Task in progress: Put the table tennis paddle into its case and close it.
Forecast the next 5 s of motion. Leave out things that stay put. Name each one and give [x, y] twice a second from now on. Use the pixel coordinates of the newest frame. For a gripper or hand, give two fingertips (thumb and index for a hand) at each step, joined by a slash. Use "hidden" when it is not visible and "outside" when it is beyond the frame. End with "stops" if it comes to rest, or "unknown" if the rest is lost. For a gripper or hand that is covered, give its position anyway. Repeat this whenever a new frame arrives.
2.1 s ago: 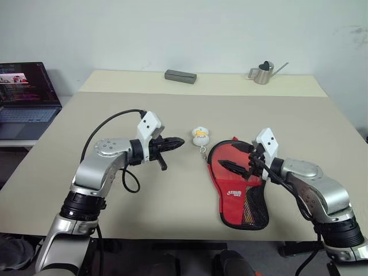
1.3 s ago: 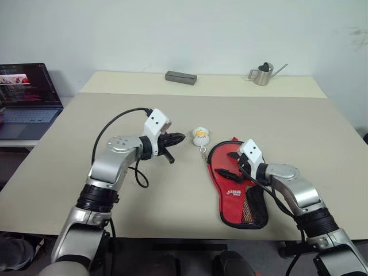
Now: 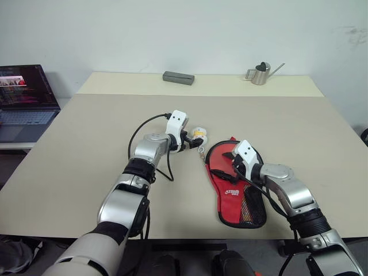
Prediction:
white plush zipper charm: [200, 137] [201, 136] [202, 136] [204, 136] [205, 136] [209, 133] [213, 130] [218, 128] [220, 128] [223, 129] [228, 131]
left gripper: [204, 140]/[188, 133] [207, 143]/[194, 134] [209, 143]/[197, 135] [209, 140]/[201, 135] [209, 139]/[203, 134] [213, 135]/[207, 131] [217, 132]/[211, 127] [221, 130]/[216, 125] [223, 130]/[218, 125] [227, 131]/[222, 126] [232, 132]/[227, 128]
right gripper: [210, 170]/[222, 154] [210, 170]/[223, 154] [212, 168]/[225, 153] [212, 168]/[227, 154] [212, 168]/[227, 154] [215, 171]/[230, 156] [217, 174]/[232, 159] [220, 178]/[235, 162] [221, 182]/[237, 167] [221, 186]/[238, 172] [221, 191]/[239, 176]
human hand: outside outside [1, 124]/[4, 121] [2, 124]/[7, 121] [3, 124]/[7, 121] [3, 123]/[7, 120] [2, 123]/[7, 120] [2, 122]/[6, 120] [2, 123]/[5, 120] [1, 123]/[4, 120] [2, 117]/[8, 115]

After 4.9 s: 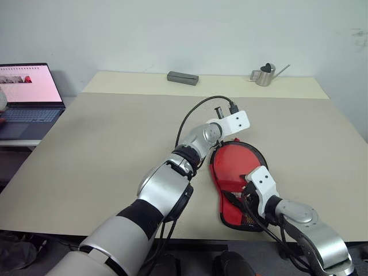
white plush zipper charm: [228, 131] [231, 131] [231, 132] [231, 132] [232, 132] [233, 132] [234, 132] [234, 132] [235, 135] stops
left gripper: [231, 132]/[227, 128] [235, 133]/[230, 128] [246, 135]/[235, 122] [254, 125]/[239, 108] [248, 118]/[234, 102] [247, 140]/[235, 122] [246, 162]/[235, 142] [246, 174]/[237, 153] [247, 180]/[238, 159] [250, 185]/[240, 163] [249, 185]/[239, 163]
right gripper: [221, 190]/[239, 175] [221, 191]/[240, 177] [219, 189]/[237, 174] [217, 184]/[233, 169] [227, 180]/[242, 164] [249, 170]/[265, 155] [271, 161]/[288, 145] [275, 150]/[292, 136] [262, 129]/[279, 117] [243, 117]/[261, 110] [234, 130]/[251, 125]
human hand: [2, 122]/[6, 119] [1, 96]/[16, 97] [1, 115]/[5, 112] [1, 126]/[4, 123] [2, 125]/[5, 123] outside outside [6, 128]/[11, 135] outside outside outside

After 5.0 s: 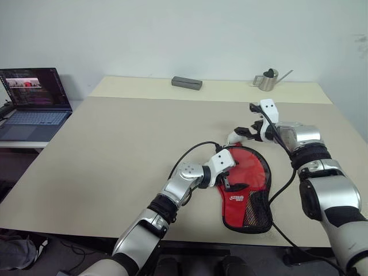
white plush zipper charm: [237, 136] [236, 137] [235, 137] [236, 134] [244, 130] [259, 133] [271, 144] [280, 157] [288, 169] [295, 188] [298, 215]
right gripper: [234, 130]/[251, 125] [229, 136]/[243, 131] [232, 137]/[239, 133] [233, 134]/[238, 131] [241, 131]/[246, 127] [256, 135]/[260, 130] [269, 146]/[273, 141] [278, 158]/[283, 153] [288, 170]/[292, 166] [296, 189]/[300, 185] [299, 217]/[304, 213]

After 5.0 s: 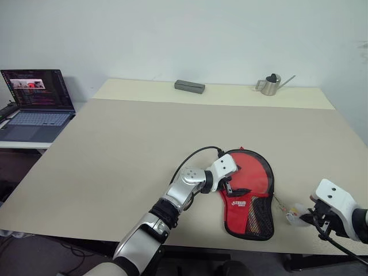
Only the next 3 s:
white plush zipper charm: [298, 215] [302, 242] [293, 260] [279, 258] [274, 273] [264, 266] [266, 260]
left gripper: [252, 190]/[241, 168] [253, 193]/[243, 170] [254, 194]/[244, 171] [254, 194]/[244, 171] [253, 194]/[244, 171] [233, 189]/[225, 164] [205, 177]/[198, 151]
right gripper: [299, 217]/[304, 213] [302, 246]/[309, 236] [296, 266]/[302, 254] [279, 264]/[286, 252] [280, 269]/[273, 235] [282, 201]/[284, 177] [288, 176]/[293, 155]

